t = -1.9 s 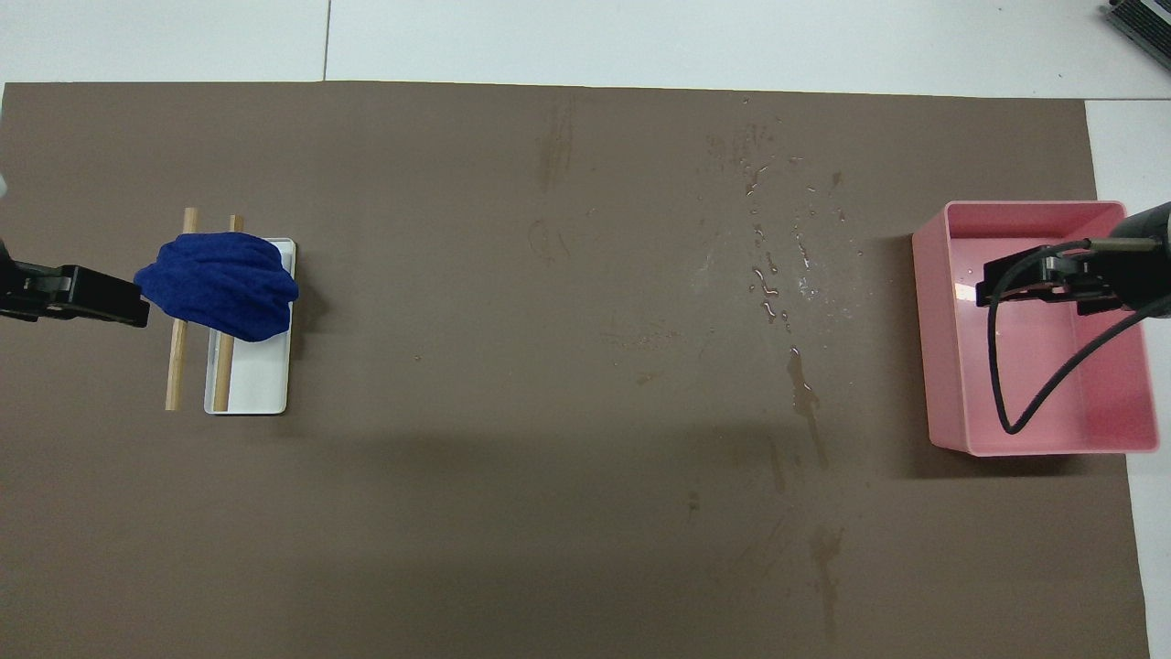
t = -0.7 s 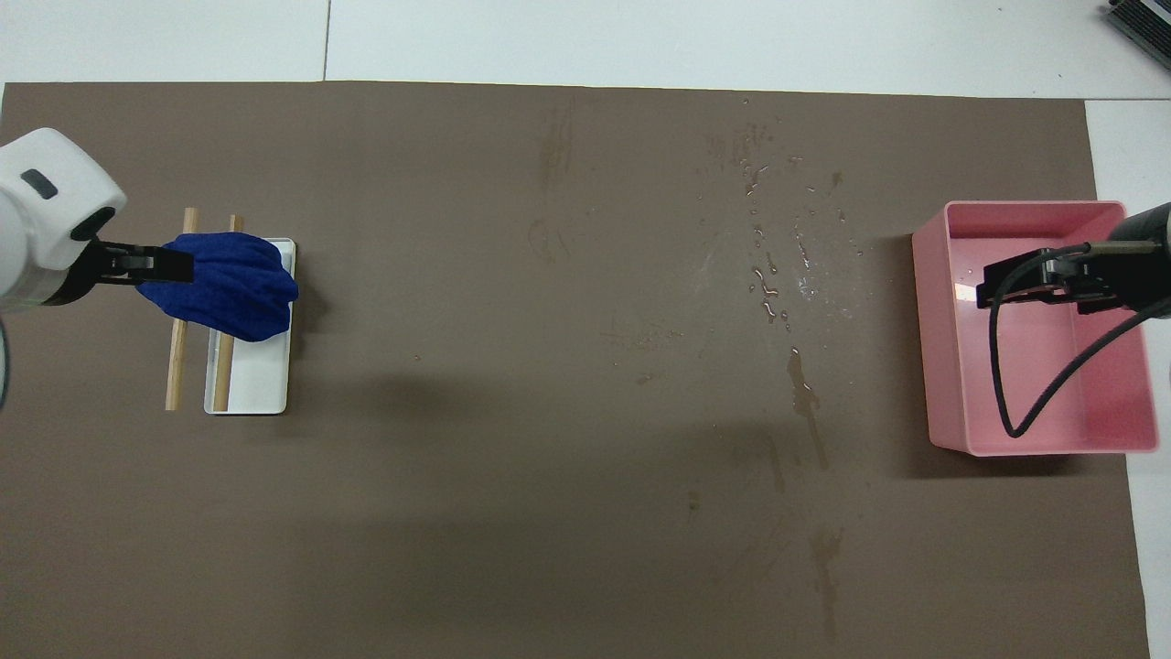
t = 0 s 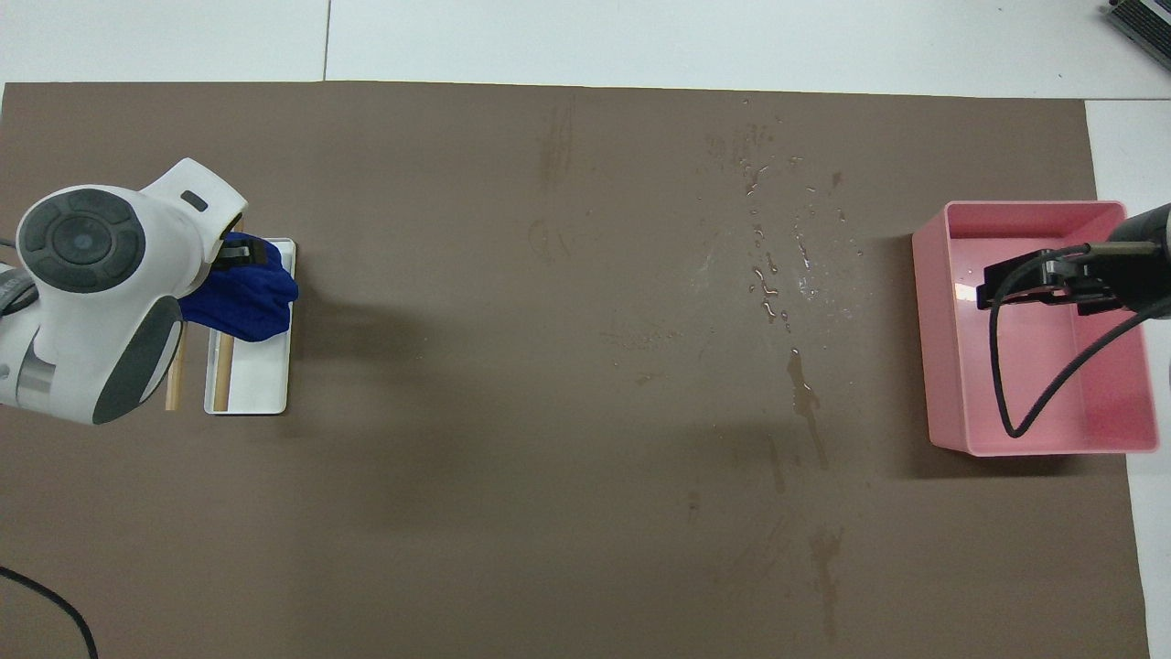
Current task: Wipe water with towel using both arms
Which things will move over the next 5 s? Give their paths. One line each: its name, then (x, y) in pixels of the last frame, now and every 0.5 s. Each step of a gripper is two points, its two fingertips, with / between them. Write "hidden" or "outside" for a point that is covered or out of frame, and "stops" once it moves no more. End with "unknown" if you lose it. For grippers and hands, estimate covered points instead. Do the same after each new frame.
blue towel: (220, 284) (225, 285) (232, 284) (245, 280) (360, 268) (486, 255) (624, 275) (681, 300) (685, 302) (683, 296) (697, 312)
robot's left gripper: (235, 253)/(151, 260) (215, 264)/(159, 269) (187, 265)/(163, 267) (217, 248)/(202, 253) (335, 237)/(330, 251) (468, 228)/(468, 246) (619, 257)/(622, 276) (648, 294)/(650, 312) (664, 279)/(669, 298) (664, 276)/(669, 295) (647, 248)/(662, 309)
robot's right gripper: (1079, 304)/(984, 298) (1078, 305)/(984, 300) (1078, 305)/(983, 300) (1075, 306)/(980, 301) (1001, 328)/(917, 300) (802, 341)/(748, 268) (694, 330)/(670, 239) (706, 311)/(689, 220) (694, 313)/(678, 231) (679, 282)/(675, 265) (682, 314)/(677, 303)

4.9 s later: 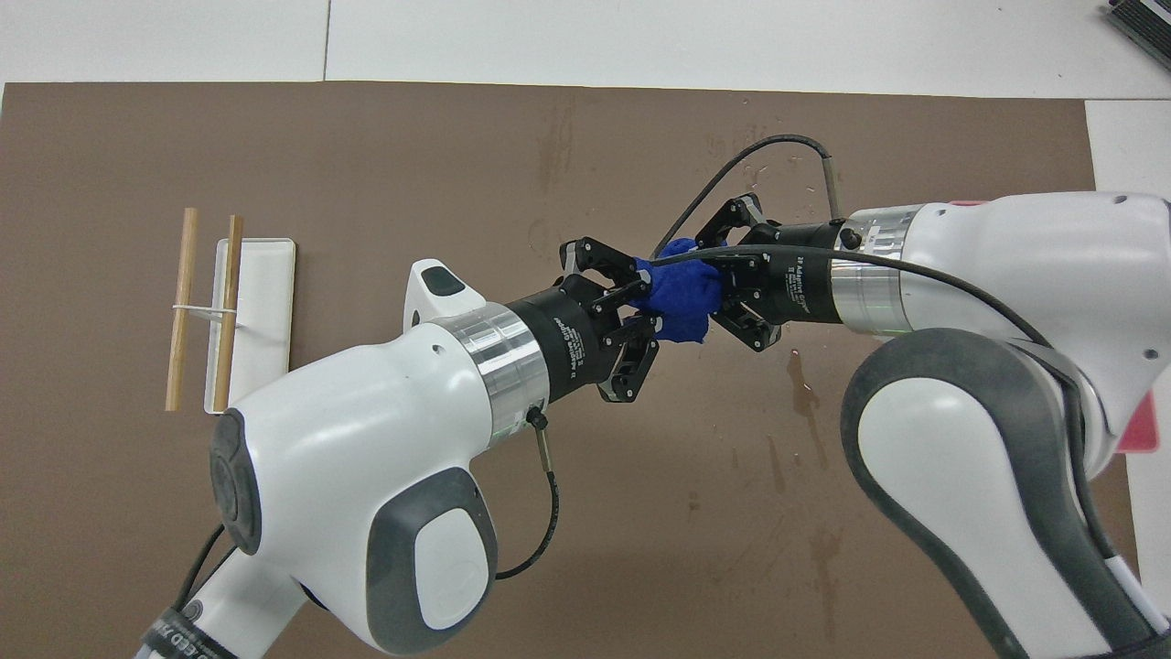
blue towel: (682, 293) (746, 378) (863, 408) (860, 439) (849, 457) (841, 443) (833, 430) (823, 414) (816, 401) (799, 360) (781, 307)
robot's left gripper: (658, 263)/(669, 305) (550, 194)/(541, 288) (422, 221)/(361, 278) (260, 300)/(171, 295) (158, 319)/(52, 306) (123, 303)/(19, 297) (135, 307)/(32, 300) (149, 320)/(47, 312) stops
robot's right gripper: (676, 295)/(672, 282) (739, 376)/(729, 370) (866, 403)/(854, 404) (866, 449)/(856, 451) (836, 476)/(826, 476) (781, 465)/(771, 464) (787, 433)/(778, 433) (831, 409)/(822, 410) (818, 387)/(809, 388) (797, 346)/(788, 347) (784, 300)/(776, 301)

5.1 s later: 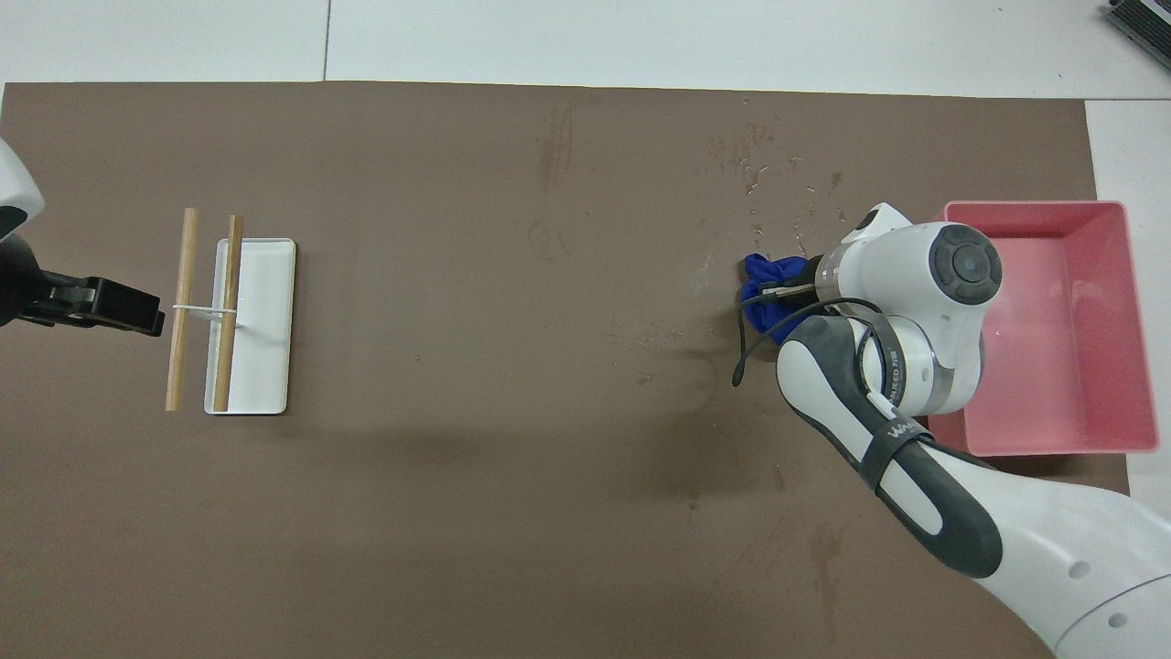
blue towel: (778, 298) (778, 254) (786, 217) (822, 200) (918, 202) (1073, 244) (1078, 307) (1010, 344) stops
robot's right gripper: (782, 291)/(774, 292) (777, 250)/(769, 251) (800, 211)/(791, 213) (835, 193)/(825, 196) (919, 187)/(909, 191) (1116, 231)/(1104, 236) (1101, 303)/(1088, 308) (1155, 291)/(1088, 320) (1152, 365)/(1060, 398) (1143, 374)/(1049, 404) (1106, 345)/(1011, 371)

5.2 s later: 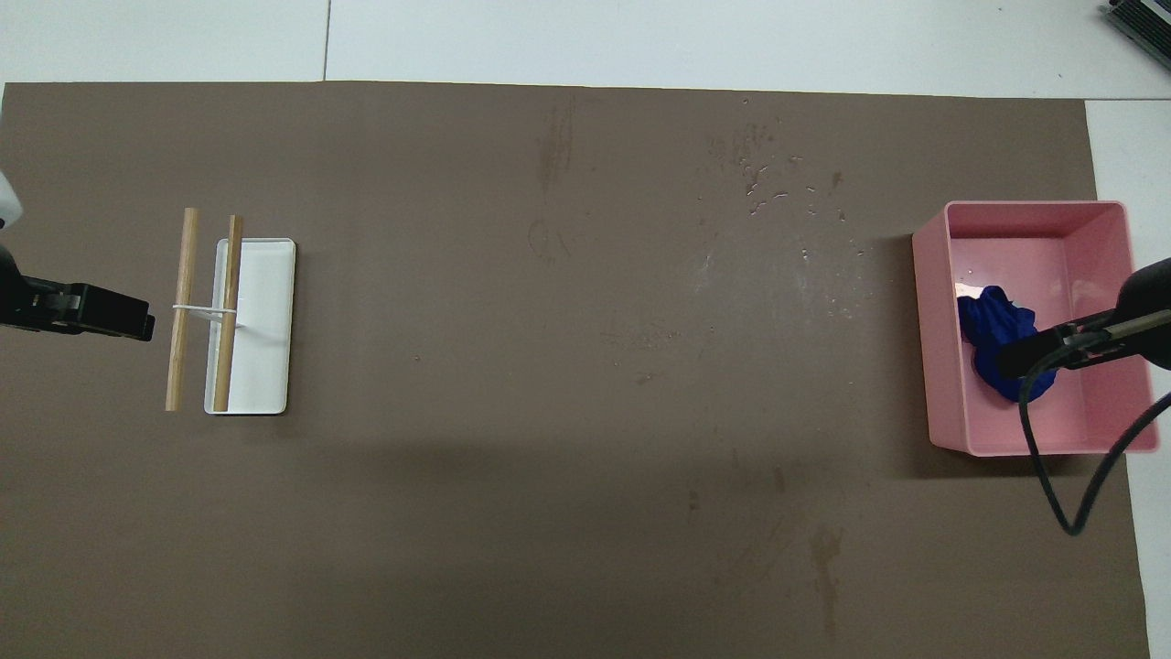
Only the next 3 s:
robot's right gripper: (1100, 344)/(1004, 366) (1107, 337)/(1014, 354) (1095, 332)/(999, 342) (1108, 332)/(1012, 339) (1105, 331)/(1009, 339) (1106, 328)/(1010, 335) (1130, 311)/(1032, 320)

